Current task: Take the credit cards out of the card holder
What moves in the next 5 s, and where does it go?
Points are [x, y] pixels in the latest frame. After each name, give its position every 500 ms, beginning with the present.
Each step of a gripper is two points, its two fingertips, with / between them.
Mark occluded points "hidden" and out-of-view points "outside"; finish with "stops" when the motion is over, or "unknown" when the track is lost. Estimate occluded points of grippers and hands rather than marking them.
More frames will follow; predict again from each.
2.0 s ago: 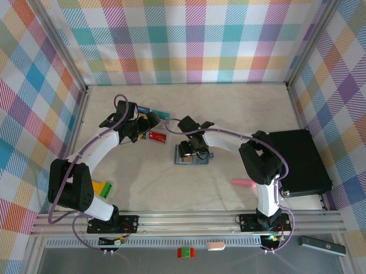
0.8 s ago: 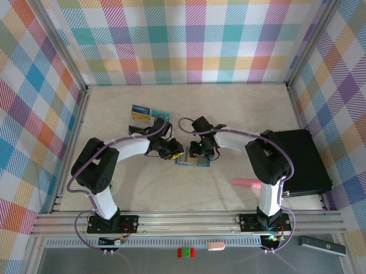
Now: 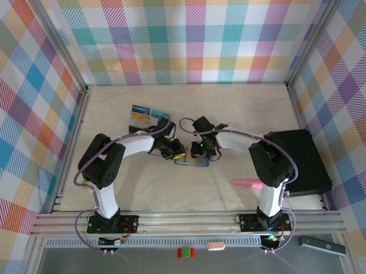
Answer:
robot's left gripper: [181, 156]/[184, 154] [182, 155]/[184, 154] [182, 155]/[185, 154] [182, 156]/[184, 155] [182, 156]/[184, 155] [183, 156]/[185, 155] [185, 156]/[187, 156] [183, 156]/[183, 156] [184, 155]/[188, 153] [192, 152]/[196, 149] [194, 154]/[200, 151]
robot's right gripper: [194, 156]/[198, 156] [193, 155]/[198, 155] [196, 158]/[200, 157] [195, 157]/[199, 157] [194, 156]/[198, 156] [195, 157]/[198, 157] [195, 157]/[198, 157] [197, 155]/[201, 155] [203, 145]/[208, 146] [206, 142]/[211, 143] [209, 141]/[214, 143]

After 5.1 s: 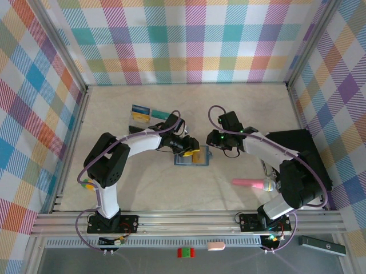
gold credit card: [198, 155] [198, 155] [198, 155] [198, 155] [198, 155] [197, 155] [194, 155] [188, 153] [181, 148] [177, 126] [181, 116]
robot's left gripper: [193, 153]/[199, 150] [192, 152]/[196, 150] [190, 154]/[195, 152] [190, 154]/[194, 153] [191, 155]/[193, 154] [191, 155]/[192, 154] [189, 153]/[189, 153] [184, 150]/[184, 150] [177, 144]/[177, 144] [172, 124]/[172, 124] [177, 115]/[177, 115]
robot's right gripper: [209, 141]/[214, 143] [205, 145]/[209, 146] [201, 147]/[205, 148] [201, 151]/[205, 151] [200, 151]/[204, 152] [200, 151]/[204, 152] [200, 150]/[204, 151] [200, 142]/[204, 143] [199, 140]/[203, 142] [192, 129]/[195, 133] [188, 119]/[189, 123]

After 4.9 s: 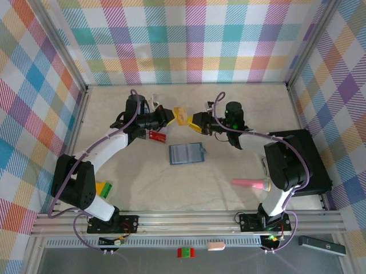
gold credit card: [181, 116] [182, 115] [185, 119] [184, 119] [156, 112] [150, 113] [144, 113] [141, 114] [141, 116] stops
robot's left gripper: [176, 116]/[176, 116] [177, 115]/[177, 115] [162, 123]/[169, 116] [131, 133]/[143, 119] [121, 140]/[131, 124] [121, 143]/[131, 126] [118, 145]/[128, 128] [117, 145]/[128, 129] [117, 145]/[128, 129] [118, 145]/[129, 129] [123, 144]/[136, 129]
robot's right gripper: [188, 120]/[190, 124] [188, 118]/[189, 120] [191, 123]/[191, 123] [189, 124]/[189, 124] [162, 116]/[162, 116] [150, 114]/[150, 114] [147, 114]/[147, 113] [148, 116]/[148, 116] [147, 115]/[148, 114] [147, 115]/[149, 113] [158, 117]/[166, 112]

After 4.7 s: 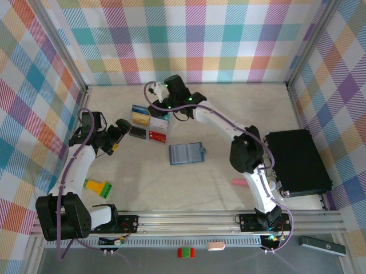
robot's left gripper: [118, 144]/[130, 128] [127, 143]/[141, 130] [138, 144]/[154, 131] [141, 144]/[157, 132] [137, 145]/[152, 132] [135, 149]/[150, 136] [144, 150]/[155, 141] [164, 151]/[168, 147] [175, 155]/[177, 154] [175, 157]/[177, 155] [175, 155]/[179, 152]
robot's right gripper: [149, 110]/[153, 107] [170, 131]/[181, 127] [184, 143]/[198, 139] [185, 144]/[200, 141] [178, 150]/[191, 146] [180, 153]/[192, 149] [184, 152]/[193, 149] [185, 152]/[192, 149] [185, 151]/[191, 149] [187, 150]/[194, 148] [194, 149]/[201, 148]

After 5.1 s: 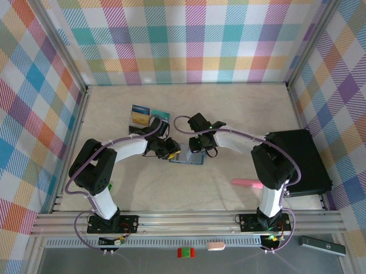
robot's left gripper: [175, 154]/[179, 152] [183, 153]/[188, 150] [163, 146]/[172, 140] [146, 153]/[160, 143] [149, 154]/[163, 146] [162, 154]/[170, 150] [173, 154]/[176, 152] [175, 155]/[178, 153] stops
robot's right gripper: [194, 148]/[202, 146] [199, 142]/[207, 142] [189, 145]/[199, 146] [183, 148]/[192, 150] [184, 151]/[193, 152] [187, 151]/[193, 152] [188, 151]/[193, 152] [187, 151]/[192, 152] [188, 151]/[193, 151] [189, 151]/[195, 151] [191, 152]/[196, 153]

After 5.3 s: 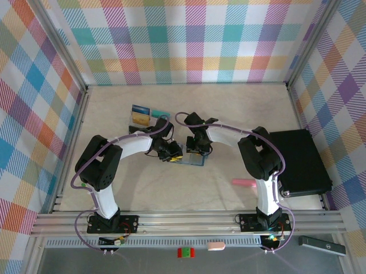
robot's left gripper: [178, 158]/[181, 157] [179, 158]/[181, 157] [181, 156]/[184, 155] [189, 154]/[194, 152] [190, 152]/[196, 149] [197, 150]/[204, 147] [193, 150]/[198, 148] [191, 149]/[194, 147] [191, 151]/[193, 150] stops
robot's right gripper: [191, 152]/[196, 153] [191, 152]/[196, 153] [196, 137]/[203, 138] [211, 130]/[230, 134] [214, 131]/[232, 133] [216, 130]/[234, 133] [213, 131]/[228, 133] [206, 142]/[214, 144] [202, 152]/[206, 152] stops

